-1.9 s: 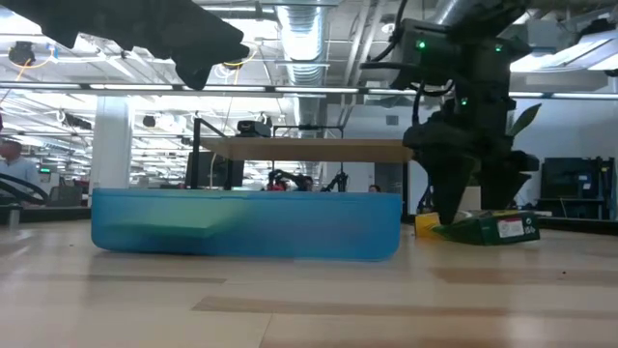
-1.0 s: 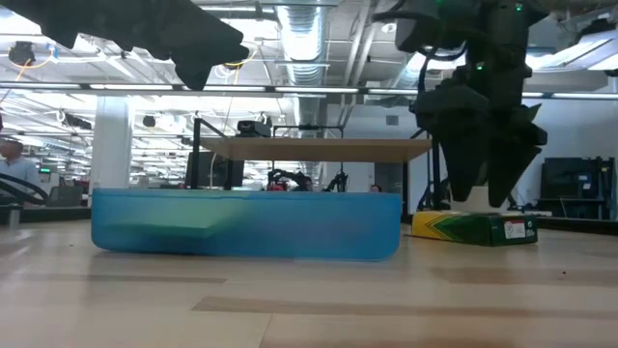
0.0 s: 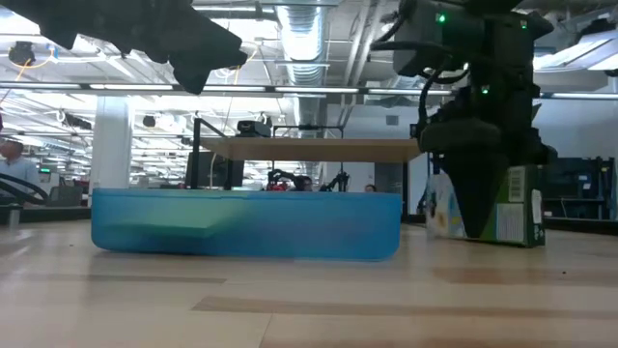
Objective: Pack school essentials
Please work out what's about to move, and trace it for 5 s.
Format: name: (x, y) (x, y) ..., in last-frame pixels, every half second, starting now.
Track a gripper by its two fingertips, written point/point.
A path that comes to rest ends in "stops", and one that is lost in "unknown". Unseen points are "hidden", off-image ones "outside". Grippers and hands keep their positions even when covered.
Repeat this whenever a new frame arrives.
crayon box: (486, 205) (483, 205) (473, 188) (429, 132) (349, 83) (297, 123) (283, 175) (285, 202) (293, 213) stops
robot's left gripper: (244, 56)/(240, 45) (244, 57)/(239, 46) (244, 57)/(239, 46) (244, 57)/(239, 46) (244, 58)/(239, 47) (243, 61)/(238, 50) (242, 62)/(238, 51) (242, 62)/(237, 52) (240, 68)/(235, 58) (237, 85)/(233, 77) (213, 143)/(210, 140)
robot's right gripper: (474, 236)/(510, 230) (480, 235)/(507, 228) (493, 230)/(499, 228) (447, 159)/(453, 164) (358, 92)/(359, 107) (314, 156)/(312, 171) (313, 161)/(313, 191) (315, 167)/(320, 188) (306, 65)/(310, 89) (364, 92)/(363, 115) (371, 147)/(371, 157)

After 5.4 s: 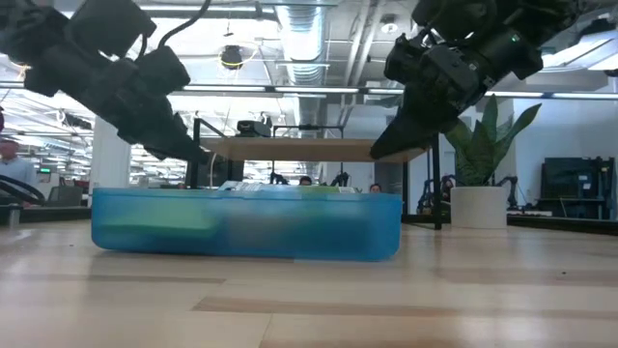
translucent blue pencil case: (247, 223) (247, 223) (247, 223) (246, 223) (245, 221) (254, 206) (258, 183) (263, 171) (260, 168) (258, 189) (257, 211)
robot's left gripper: (207, 159)/(205, 157) (197, 178)/(197, 177) (182, 209)/(181, 209) (195, 229)/(195, 229) (206, 218)/(206, 218) (217, 206)/(217, 206) (224, 177)/(224, 177) (220, 122)/(220, 122) (198, 99)/(198, 99) (151, 133)/(151, 133) (146, 166)/(146, 166)
robot's right gripper: (373, 152)/(372, 156) (390, 185)/(390, 185) (389, 235)/(389, 235) (369, 233)/(369, 233) (355, 219)/(356, 219) (347, 207)/(347, 208) (330, 168)/(330, 168) (329, 108)/(329, 108) (338, 82)/(338, 83) (359, 105)/(359, 106) (343, 167)/(343, 168)

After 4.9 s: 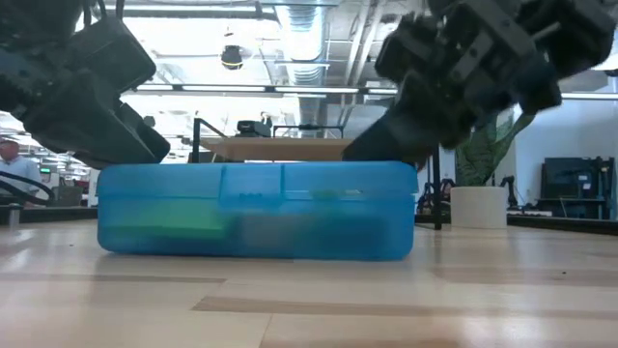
robot's left gripper: (147, 165)/(147, 165) (142, 175)/(142, 175) (168, 74)/(168, 74) (203, 4)/(203, 4) (238, 5)/(238, 5) (211, 23)/(211, 23) (211, 29)/(211, 29) (181, 10)/(181, 10) (153, 3)/(153, 3) (158, 28)/(158, 28) (164, 51)/(164, 51)
robot's right gripper: (348, 151)/(348, 151) (332, 186)/(332, 187) (335, 42)/(335, 43) outside (372, 10)/(372, 11) (392, 8)/(392, 9) (383, 25)/(383, 25) (394, 16)/(394, 17) (418, 29)/(418, 29) (457, 43)/(457, 43) (470, 70)/(469, 70)

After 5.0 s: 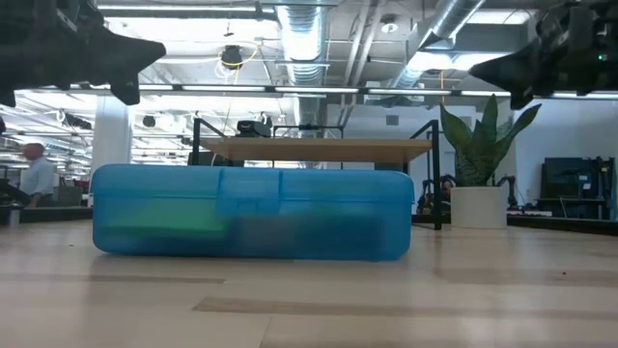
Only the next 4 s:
robot's left gripper: (164, 51)/(164, 51) (164, 77)/(164, 77) (165, 80)/(165, 80) (169, 90)/(169, 90) stops
robot's right gripper: (470, 70)/(469, 70) (476, 95)/(476, 95) (478, 122)/(478, 123) stops

